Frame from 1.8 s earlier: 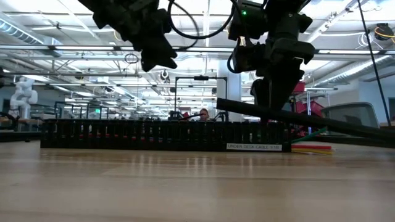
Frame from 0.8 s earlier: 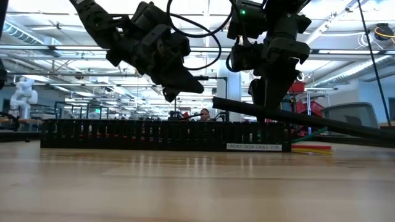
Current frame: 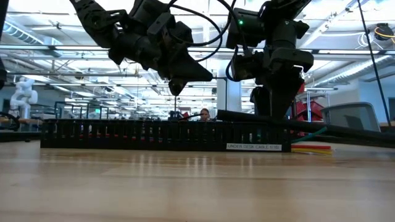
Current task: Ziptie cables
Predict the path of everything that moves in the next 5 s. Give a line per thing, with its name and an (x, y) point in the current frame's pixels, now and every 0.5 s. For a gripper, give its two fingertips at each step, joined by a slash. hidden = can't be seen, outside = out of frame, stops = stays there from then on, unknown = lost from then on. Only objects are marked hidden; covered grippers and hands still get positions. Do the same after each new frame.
robot's left gripper: (211, 76)/(211, 76) (218, 96)/(218, 96) (232, 106)/(232, 106) (230, 110)/(230, 110) (231, 117)/(231, 117) (231, 117)/(231, 117) (231, 119)/(231, 119) (230, 120)/(230, 120) (227, 125)/(227, 125) (228, 123)/(228, 123) (228, 122)/(228, 122)
robot's right gripper: (273, 124)/(266, 130) (273, 124)/(266, 130) (274, 124)/(266, 130) (274, 124)/(266, 130) (277, 124)/(269, 131) (277, 124)/(268, 131) (274, 125)/(265, 130) (272, 126)/(264, 130) (269, 128)/(260, 130) (276, 129)/(264, 131) (293, 123)/(280, 124)

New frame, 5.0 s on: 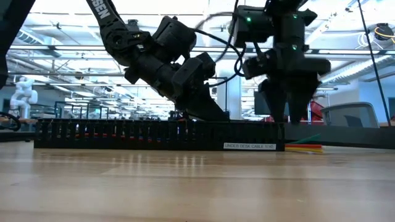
robot's left gripper: (228, 122)/(228, 122) (225, 123)/(225, 123) (225, 123)/(225, 123) (225, 120)/(225, 120) (234, 105)/(234, 105) (234, 104)/(234, 104) (234, 104)/(234, 104) (229, 94)/(229, 94) (211, 50)/(211, 50) (205, 50)/(205, 50) (202, 56)/(202, 56)
robot's right gripper: (293, 123)/(280, 124) (304, 139)/(292, 128) (307, 151)/(297, 139) (305, 152)/(298, 143) (301, 150)/(298, 146) (313, 142)/(307, 141) (299, 128)/(296, 126) (305, 110)/(303, 111) (290, 106)/(288, 106) (264, 102)/(264, 99) (265, 101)/(266, 105)

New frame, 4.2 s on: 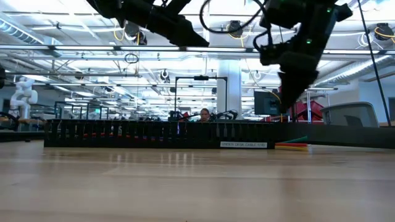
robot's left gripper: (209, 44)/(209, 44) (204, 52)/(204, 52) (200, 57)/(200, 57) (199, 58)/(199, 58) (199, 58)/(199, 58) (197, 62)/(197, 62) (195, 63)/(195, 63) (194, 67)/(194, 67) (193, 66)/(193, 66) (192, 70)/(192, 70) (193, 75)/(193, 75)
robot's right gripper: (281, 113)/(283, 113) (251, 94)/(252, 88) (288, 104)/(285, 111) (281, 106)/(285, 111) (305, 121)/(301, 122) (298, 131)/(285, 119) (324, 147)/(311, 124) (307, 143)/(303, 117) (339, 149)/(326, 122) (376, 154)/(343, 120) (385, 160)/(349, 124)

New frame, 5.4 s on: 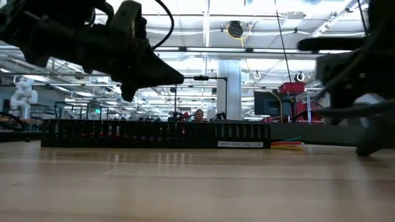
long black tray cover: (311, 134) (311, 134) (310, 134) (309, 134) (307, 134) (298, 133) (292, 132) (288, 132) (285, 131) stops
robot's left gripper: (184, 79)/(184, 79) (169, 104)/(169, 104) (158, 129)/(158, 129) stops
robot's right gripper: (352, 154)/(332, 125) (310, 145)/(302, 118) (306, 148)/(297, 120) (307, 150)/(297, 122) (302, 147)/(294, 119) (303, 144)/(293, 115) (300, 144)/(293, 118) (298, 140)/(294, 122) (298, 135)/(295, 125) (301, 134)/(301, 133) (315, 138)/(315, 138)

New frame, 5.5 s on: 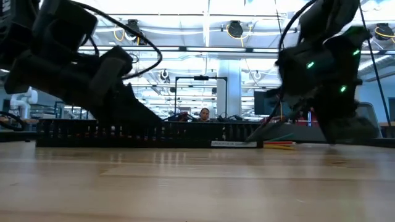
black slotted cable tray: (150, 134) (162, 135) (175, 136) (169, 136) (141, 135) (128, 136) stops
long black tray cover: (281, 132) (282, 132) (283, 132) (280, 132) (267, 133) stops
bundle of colored cables: (177, 137) (193, 138) (209, 139) (202, 139) (172, 139) (159, 139) stops
robot's left gripper: (161, 129)/(161, 129) (210, 94)/(210, 94) (216, 63)/(216, 63) (204, 58)/(204, 58) (205, 58)/(205, 58) (203, 61)/(203, 61) (202, 64)/(202, 64) (202, 65)/(202, 65) (196, 72)/(196, 72) (192, 78)/(192, 78) (193, 79)/(193, 79)
robot's right gripper: (329, 141)/(329, 141) (317, 81)/(317, 81) (330, 100)/(330, 100) (316, 123)/(316, 123) (270, 127)/(270, 127) (266, 103)/(266, 103) (282, 104)/(288, 112) (283, 105)/(295, 124) (268, 63)/(273, 67) (256, 85)/(250, 87) (276, 106)/(267, 110)

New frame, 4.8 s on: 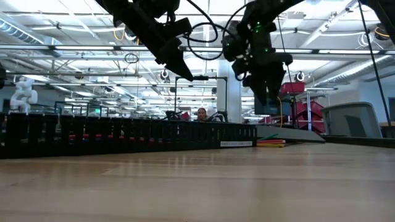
black slotted cable tray: (128, 136) (128, 136) (128, 136) (126, 135) (120, 134) (117, 134) (117, 134) (117, 135) (114, 135) (109, 136) (115, 136)
long black tray cover: (264, 133) (264, 133) (264, 133) (273, 133) (293, 129) (295, 119) (278, 103) (265, 58) (265, 38) (266, 39) (267, 41)
bundle of colored cables: (159, 139) (159, 139) (159, 139) (156, 139) (150, 138) (146, 138) (146, 138) (146, 138) (144, 139) (140, 141) (146, 140)
robot's left gripper: (193, 79)/(193, 79) (193, 79)/(193, 79) (195, 77)/(195, 77) (196, 76)/(196, 76) (193, 79)/(193, 79) (190, 80)/(190, 80) (191, 75)/(191, 75) (203, 116)/(203, 116) (175, 139)/(175, 139) (191, 120)/(191, 120) (212, 83)/(212, 83)
robot's right gripper: (273, 99)/(265, 103) (273, 117)/(263, 121) (275, 127)/(265, 131) (292, 130)/(285, 134) (295, 126)/(294, 128) (294, 107)/(294, 108) (269, 100)/(269, 100) (261, 43)/(261, 44) (262, 29)/(262, 29) (264, 29)/(264, 29) (265, 26)/(266, 26)

